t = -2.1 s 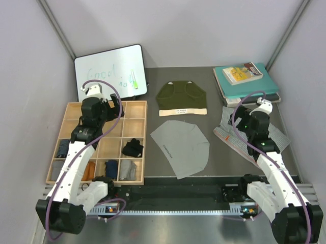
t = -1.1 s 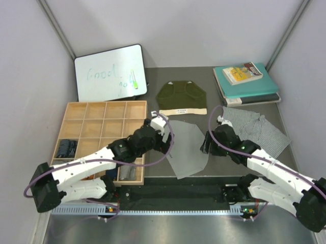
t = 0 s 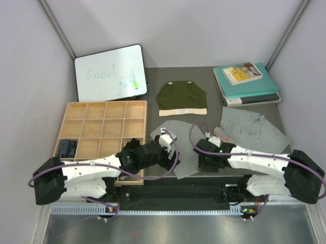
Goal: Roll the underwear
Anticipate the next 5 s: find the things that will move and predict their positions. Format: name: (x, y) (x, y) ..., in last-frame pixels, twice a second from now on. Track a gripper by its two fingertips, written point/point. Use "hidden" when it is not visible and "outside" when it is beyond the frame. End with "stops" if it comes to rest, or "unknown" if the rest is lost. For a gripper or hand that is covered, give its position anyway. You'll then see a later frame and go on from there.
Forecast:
plain grey underwear: (182, 146) (182, 146) (182, 146) (181, 145) (180, 144) (179, 143) (179, 143) (179, 142) (178, 140) (178, 138) (177, 137)
robot's left gripper: (168, 151)/(179, 161) (169, 155)/(179, 165) (176, 163)/(184, 174) (178, 166)/(185, 177) (178, 167)/(185, 177) (180, 168)/(185, 175) (180, 168)/(181, 169) (177, 163)/(178, 163) (172, 154)/(172, 154) (167, 146)/(167, 146) (162, 141)/(162, 141)
robot's right gripper: (199, 169)/(207, 170) (199, 168)/(201, 168) (196, 165)/(196, 165) (194, 161)/(194, 161) (190, 159)/(190, 159) (189, 156)/(189, 156) (187, 154)/(187, 154) (186, 152)/(186, 152) (183, 144)/(183, 144) (178, 136)/(178, 136) (175, 131)/(175, 131)

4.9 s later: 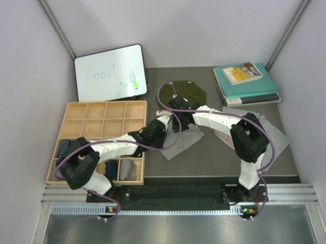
plain grey underwear: (177, 137) (176, 136) (175, 135) (175, 134) (174, 134) (174, 134) (174, 134) (174, 134) (177, 133) (180, 132) (183, 131)
robot's left gripper: (163, 142)/(163, 142) (159, 137)/(159, 137) (157, 134)/(157, 134) (156, 132)/(156, 132) (155, 131)/(155, 131) (151, 129)/(157, 131) (150, 128)/(157, 131) (151, 129)/(157, 132) (151, 130)/(158, 132) (152, 129)/(159, 132) (158, 131)/(164, 133)
robot's right gripper: (175, 131)/(175, 131) (172, 127)/(172, 127) (170, 124)/(170, 124) (169, 122)/(169, 122) (168, 121)/(168, 121) (164, 114)/(173, 114) (191, 121)/(201, 122) (195, 127)/(204, 128) (197, 129)/(201, 130) (203, 130)/(203, 130) (207, 129)/(209, 129)

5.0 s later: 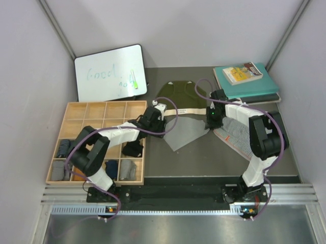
plain grey underwear: (183, 131) (183, 131) (183, 131) (184, 133) (185, 134) (187, 135) (189, 137) (189, 138) (190, 138) stops
robot's left gripper: (158, 131)/(164, 133) (158, 131)/(164, 133) (161, 131)/(164, 132) (163, 132)/(163, 132) (166, 139)/(166, 139) (174, 143)/(174, 143) (178, 147)/(178, 147) (179, 150)/(180, 151) (179, 151)/(184, 157) (170, 139)/(176, 143) (168, 142)/(173, 145)
robot's right gripper: (206, 129)/(210, 129) (205, 129)/(210, 129) (206, 128)/(211, 129) (207, 128)/(212, 129) (207, 129)/(213, 129) (208, 131)/(214, 131) (208, 131)/(214, 132) (207, 132)/(213, 132) (204, 130)/(210, 132) (184, 129)/(190, 130) (177, 132)/(182, 132)

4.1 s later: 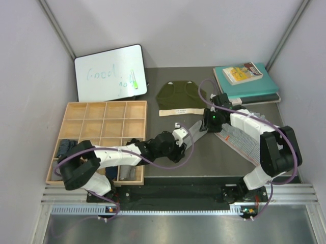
plain grey underwear: (190, 139) (190, 140) (190, 141) (190, 142) (190, 143) (190, 144) (191, 145) (191, 147) (191, 148) (192, 149) (192, 150)
robot's left gripper: (179, 149)/(184, 155) (169, 140)/(175, 143) (168, 143)/(174, 146) (174, 146)/(175, 146) (175, 147)/(175, 147) (176, 149)/(176, 149) (176, 152)/(176, 152) (178, 157)/(178, 157) (180, 158)/(180, 158) stops
robot's right gripper: (200, 131)/(207, 132) (181, 128)/(187, 129) (177, 132)/(182, 133) (177, 133)/(183, 134) (182, 137)/(188, 138) (190, 145)/(197, 145) (195, 145)/(202, 145) (183, 147)/(190, 147) (184, 150)/(189, 150) (187, 150)/(188, 150) (190, 152)/(190, 152)

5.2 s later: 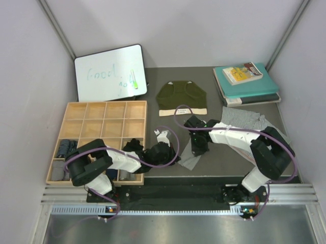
robot's left gripper: (180, 158)/(180, 158) (180, 158)/(180, 158) (179, 159)/(179, 159) (173, 161)/(178, 161) (173, 162)/(177, 162) (177, 161)/(182, 161) (179, 159)/(181, 159) (180, 158)/(180, 158) (176, 157)/(176, 157) (176, 160)/(176, 160) (176, 160)/(176, 160)
robot's right gripper: (196, 155)/(196, 155) (200, 155)/(203, 155) (190, 152)/(196, 152) (193, 156)/(201, 156) (198, 156)/(198, 156) (196, 152)/(197, 152) (195, 152)/(195, 152) (194, 152)/(195, 152) (192, 149)/(203, 147) (178, 164)/(187, 155) (173, 167)/(181, 159)

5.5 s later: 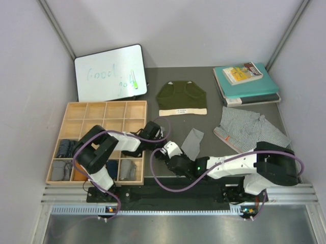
robot's left gripper: (176, 159)/(176, 159) (174, 159)/(174, 159) (166, 152)/(171, 149) (169, 152)/(174, 152) (170, 151)/(176, 152) (174, 150)/(179, 151) (176, 151)/(178, 151) (177, 151)/(178, 151) (177, 151)/(178, 151) (174, 150)/(178, 151) (172, 149)/(179, 150)
robot's right gripper: (174, 166)/(179, 160) (175, 164)/(175, 164) (177, 159)/(177, 159) (180, 159)/(180, 159) (179, 157)/(179, 157) (180, 156)/(180, 156) (179, 153)/(189, 149) (184, 160)/(197, 160) (177, 158)/(190, 159) (185, 159)/(186, 159) (185, 159)/(185, 159)

